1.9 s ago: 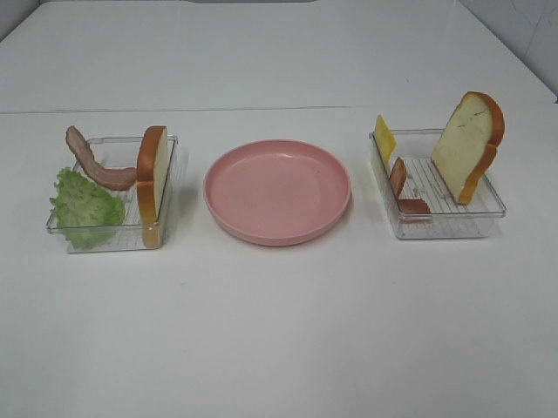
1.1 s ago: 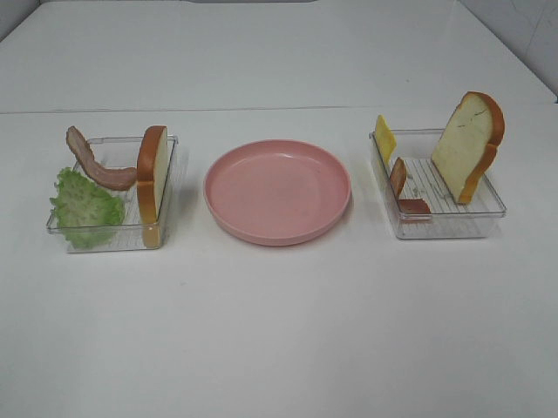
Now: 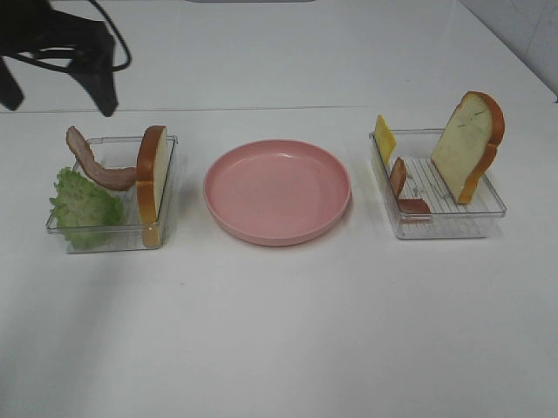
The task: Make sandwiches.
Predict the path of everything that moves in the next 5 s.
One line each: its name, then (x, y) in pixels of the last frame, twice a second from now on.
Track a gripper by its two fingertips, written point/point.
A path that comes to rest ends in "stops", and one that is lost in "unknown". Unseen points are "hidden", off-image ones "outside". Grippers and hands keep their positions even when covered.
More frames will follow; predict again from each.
white bread slice: (153, 182) (151, 183) (144, 186) (140, 187) (154, 179) (209, 154) (255, 150) (281, 181) (279, 185) (275, 191) (269, 197)
left gripper: (14, 109)/(109, 115) (99, 136)/(171, 142) (115, 156)/(156, 162) (125, 168)/(145, 175) (138, 161)/(158, 166) (189, 142)/(208, 142) (234, 143)/(252, 139) (258, 176)/(278, 171) (241, 174)/(277, 170) (201, 160)/(257, 161) (100, 130)/(181, 141)

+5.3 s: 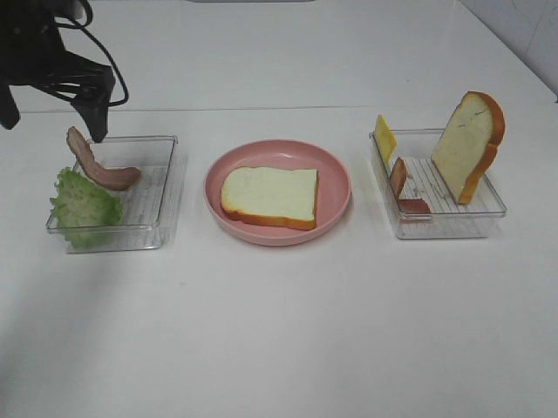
green lettuce leaf: (85, 208) (85, 208) (85, 208) (85, 208) (85, 208) (125, 177) (171, 142) (230, 114) (250, 141) (270, 168) (284, 188)
left gripper: (10, 128)/(99, 142) (8, 164)/(92, 177) (21, 187)/(91, 198) (38, 193)/(75, 200) (51, 194)/(62, 197) (97, 165)/(104, 166) (148, 131)/(154, 130) (211, 105)/(216, 103) (228, 132)/(233, 130) (245, 160)/(250, 158) (253, 178)/(264, 177)

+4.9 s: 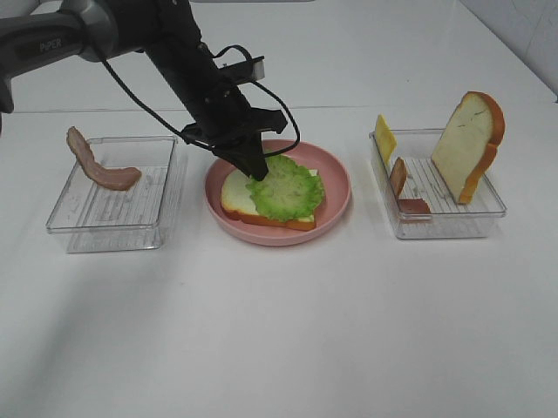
bacon strip: (99, 168) (99, 168) (99, 168) (99, 168) (99, 168) (99, 168) (99, 168) (99, 168) (99, 168) (88, 124) (164, 78)
left gripper: (257, 179)/(262, 178) (241, 176)/(268, 175) (197, 161)/(243, 161) (111, 130)/(171, 127) (24, 99)/(99, 93) (15, 115)/(90, 111) (35, 147)/(105, 146) (53, 153)/(96, 151) (71, 152)/(81, 150) (76, 107)/(82, 104) (149, 59)/(155, 56)

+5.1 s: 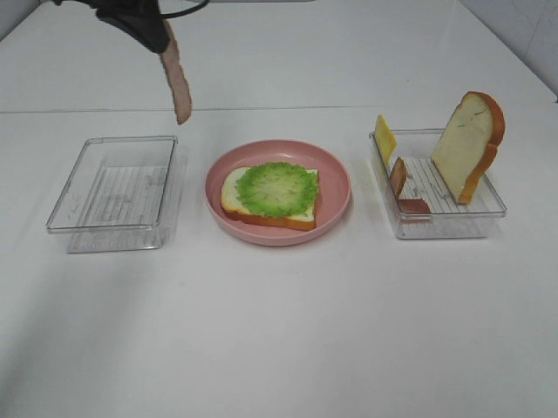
bacon strip: (175, 72) (225, 106) (275, 139) (314, 160) (328, 156) (306, 168) (279, 175) (272, 179) (269, 182) (265, 185) (265, 185)
left gripper: (160, 52)/(165, 50) (214, 88)/(219, 85) (268, 123)/(273, 121) (307, 145)/(312, 142) (314, 138)/(320, 134) (292, 154)/(297, 151) (257, 154)/(262, 151) (207, 136)/(230, 138) (154, 115)/(200, 122) (102, 95)/(169, 106) outside

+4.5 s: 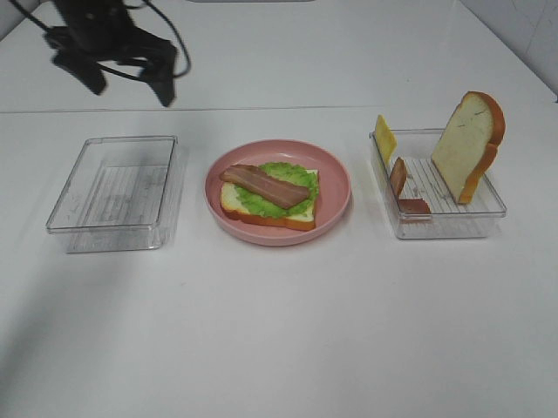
right gripper: outside outside outside outside outside outside outside (494, 124)/(556, 129) (461, 135)/(525, 140) (399, 157)/(465, 160) (368, 175)/(424, 175)

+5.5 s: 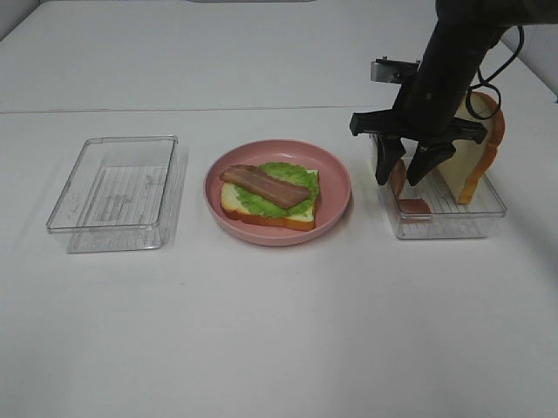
bacon strip: (405, 192) (405, 193) (394, 189) (299, 152) (217, 125) (220, 163) (224, 170) (245, 174) (257, 178) (261, 182) (264, 185)
right gripper: (381, 184)/(412, 185) (390, 183)/(407, 184) (385, 176)/(390, 177) (294, 128)/(298, 130) (214, 92)/(218, 95) (214, 134)/(218, 138) (226, 145)/(230, 148) (260, 158)/(264, 160) (281, 147)/(302, 145) (290, 115)/(344, 105) (297, 91)/(374, 76)

